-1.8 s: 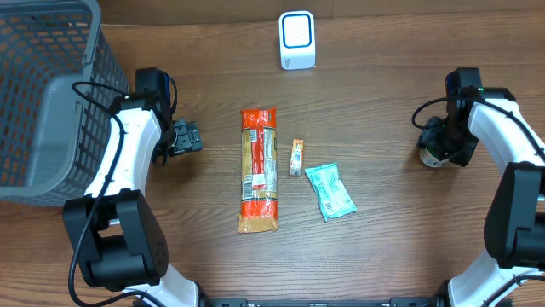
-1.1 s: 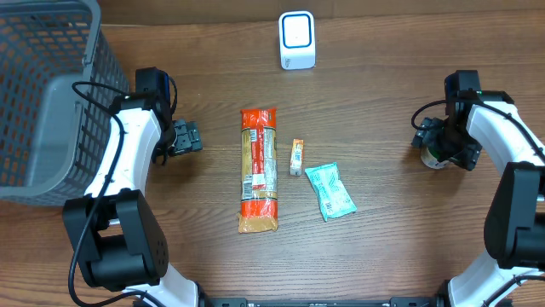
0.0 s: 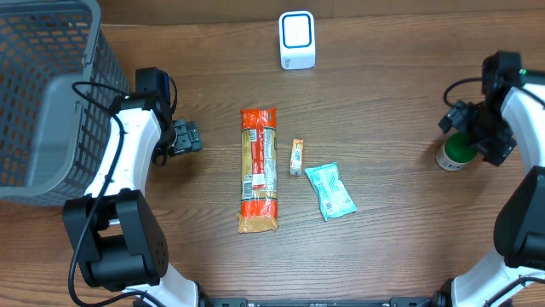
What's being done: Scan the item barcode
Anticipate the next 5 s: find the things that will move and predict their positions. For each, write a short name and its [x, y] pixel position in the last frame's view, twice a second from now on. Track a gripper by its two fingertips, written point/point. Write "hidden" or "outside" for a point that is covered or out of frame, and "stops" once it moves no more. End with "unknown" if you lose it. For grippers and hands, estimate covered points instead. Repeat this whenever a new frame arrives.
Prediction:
teal packet: [330, 192] [330, 192] [330, 192] [335, 188] [356, 167] [363, 164] [364, 163] stops
robot's right gripper: [448, 132]/[485, 157] [401, 117]/[436, 128] [334, 162]/[365, 156] [337, 190]/[357, 184] [364, 168]/[387, 169] [368, 166]/[389, 169] [357, 164]/[357, 164] [352, 175]/[352, 175] [346, 173]/[346, 173] [365, 166]/[365, 166] [372, 179]/[372, 179]

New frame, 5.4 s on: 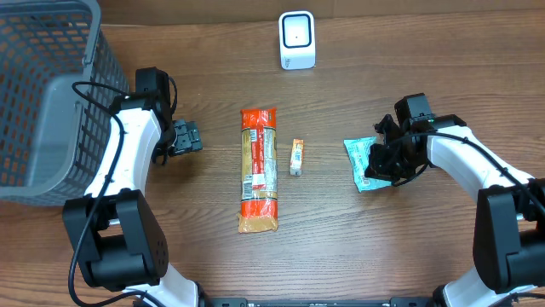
robot's right gripper: [368, 175]/[368, 175] [367, 179]/[367, 179] [364, 183]/[364, 183] [362, 179]/[362, 179] [362, 180]/[362, 180] [362, 185]/[362, 185] [356, 179]/[356, 179] [357, 187]/[357, 187] [349, 185]/[356, 187] [365, 159]/[382, 160] [368, 167]/[383, 167]

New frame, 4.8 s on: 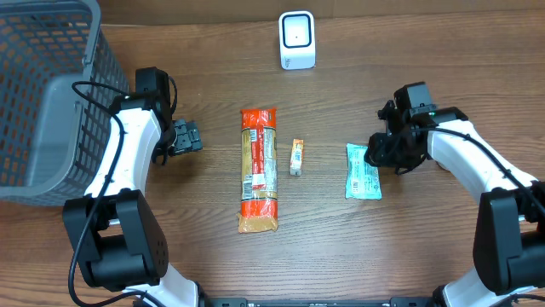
teal packet: [363, 171] [362, 171] [362, 174] [366, 169] [374, 160] [380, 149] [383, 136] [387, 123] [380, 68] [361, 23] [337, 9]
robot's right gripper: [367, 160]/[383, 160] [366, 167]/[377, 168] [365, 164]/[381, 166] [364, 166]/[381, 167] [377, 169]/[378, 169] [387, 146]/[387, 146] [386, 146]/[387, 146] [390, 135]/[390, 135] [402, 53]/[402, 53] [362, 3]/[362, 3] outside

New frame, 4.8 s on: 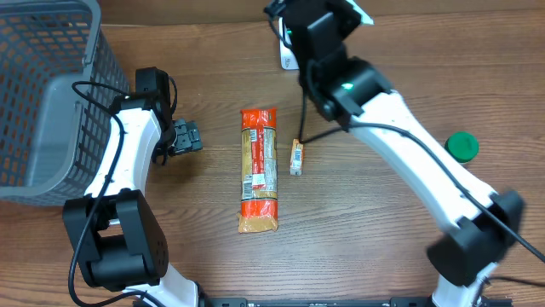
teal packet: [347, 11] [322, 5] [313, 2] hidden [301, 8] [294, 12] [283, 16] [295, 18] [347, 11] [383, 33] [392, 100]
robot's right gripper: outside outside outside outside [299, 7]/[299, 7] [288, 13]/[288, 13] [281, 24]/[281, 24] [293, 17]/[293, 17] outside [399, 75]/[399, 75] [412, 139]/[412, 139]

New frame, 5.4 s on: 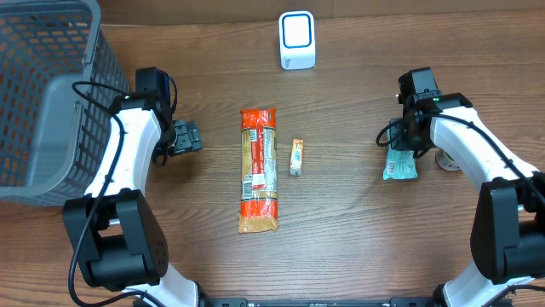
teal packet: [400, 153] [400, 155] [400, 155] [400, 155] [404, 159] [410, 158] [416, 156] [422, 155] stops
robot's right gripper: [405, 141]/[412, 141] [385, 139]/[412, 139] [389, 140]/[408, 140] [390, 148]/[408, 147] [387, 154]/[417, 153] [377, 138]/[392, 138] [376, 162]/[393, 162] [391, 157]/[409, 156] [359, 143]/[382, 142] [289, 153]/[318, 149] [285, 154]/[313, 151]

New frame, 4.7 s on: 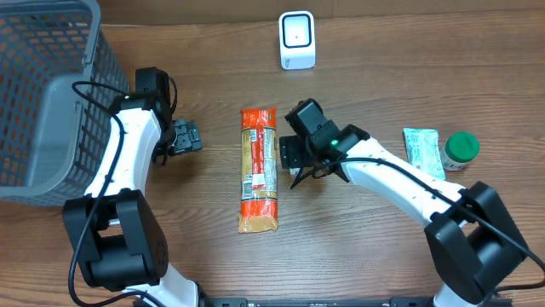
small orange box: [296, 157] [296, 157] [296, 157] hidden hidden hidden hidden hidden [331, 169] stops
robot's right gripper: [284, 154]/[312, 150] [286, 153]/[311, 151] [288, 157]/[310, 156] [308, 166]/[317, 165] [344, 165]/[354, 163] [340, 175]/[362, 170] [320, 173]/[342, 169] [349, 159]/[367, 159] [336, 164]/[349, 162] [334, 171]/[346, 170] [338, 175]/[344, 174]

